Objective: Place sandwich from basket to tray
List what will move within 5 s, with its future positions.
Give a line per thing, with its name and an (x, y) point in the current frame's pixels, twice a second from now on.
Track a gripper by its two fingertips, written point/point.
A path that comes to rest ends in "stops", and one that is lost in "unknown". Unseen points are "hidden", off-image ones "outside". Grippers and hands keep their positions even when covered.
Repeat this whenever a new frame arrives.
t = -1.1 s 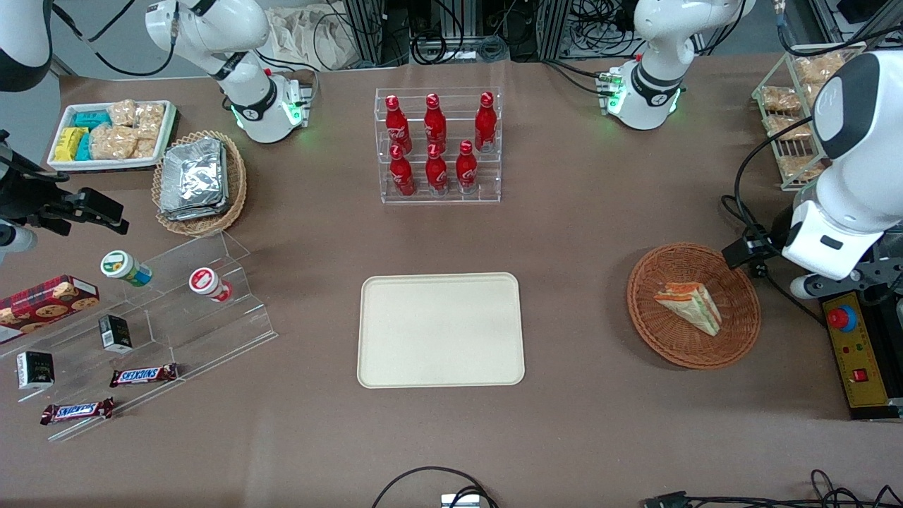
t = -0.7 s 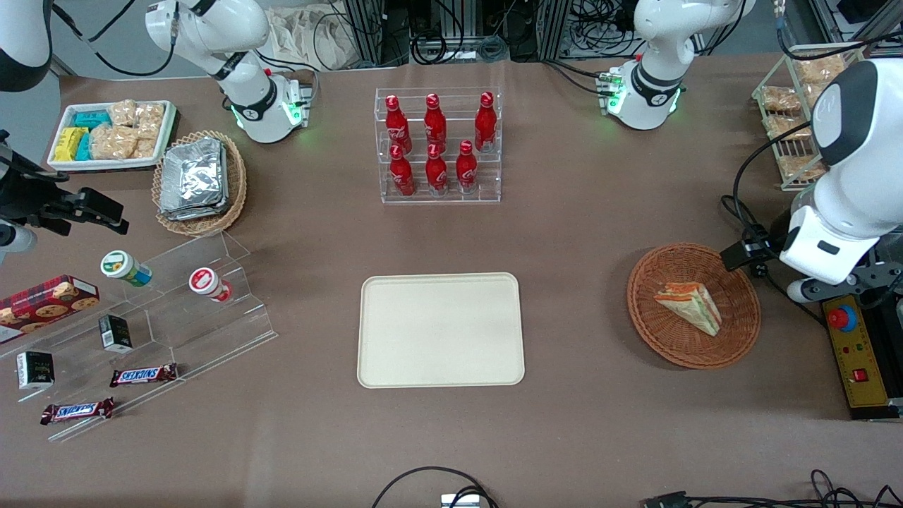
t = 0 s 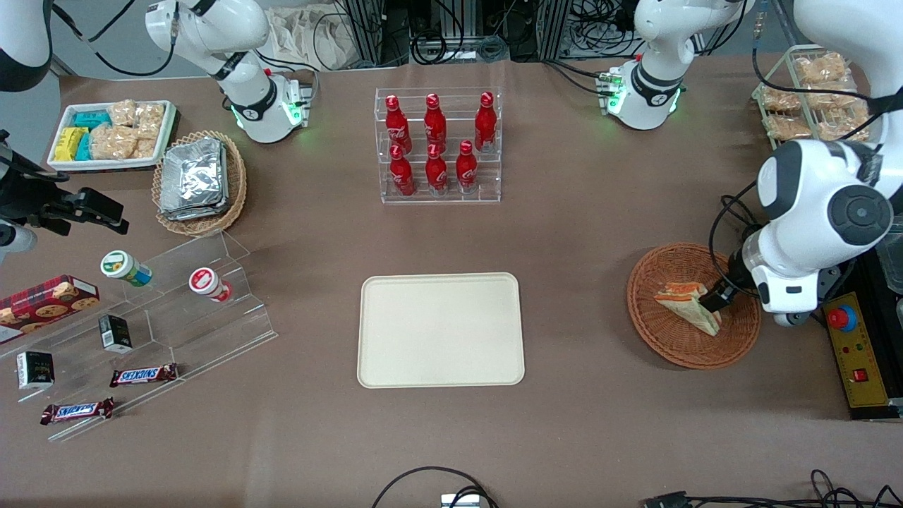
wrapped triangular sandwich: (691, 305) (691, 305) (694, 302) (678, 297) (661, 291) (629, 289) (540, 301) (500, 308) (498, 317) (496, 326) (495, 327)
gripper: (704, 301)/(731, 269) (687, 297)/(703, 263) (685, 297)/(703, 266) (702, 293)/(709, 281) (700, 282)/(705, 275) (634, 279)/(640, 273) (527, 294)/(534, 292) (493, 286)/(500, 285) (498, 300)/(504, 301) (493, 310)/(508, 311) (495, 311)/(536, 308)

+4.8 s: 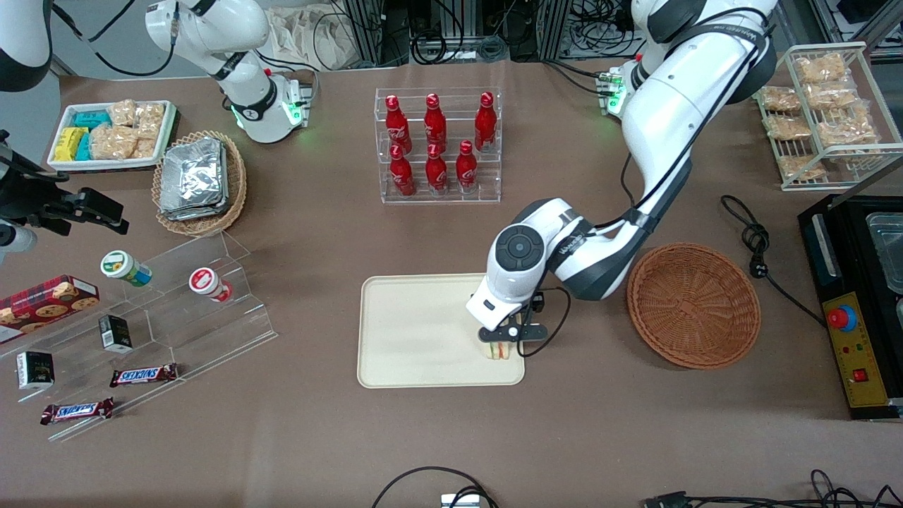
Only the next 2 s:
gripper: (487, 315)/(521, 314) (506, 287)/(549, 283) (563, 251)/(608, 249) (596, 248)/(644, 247) (619, 253)/(669, 255)

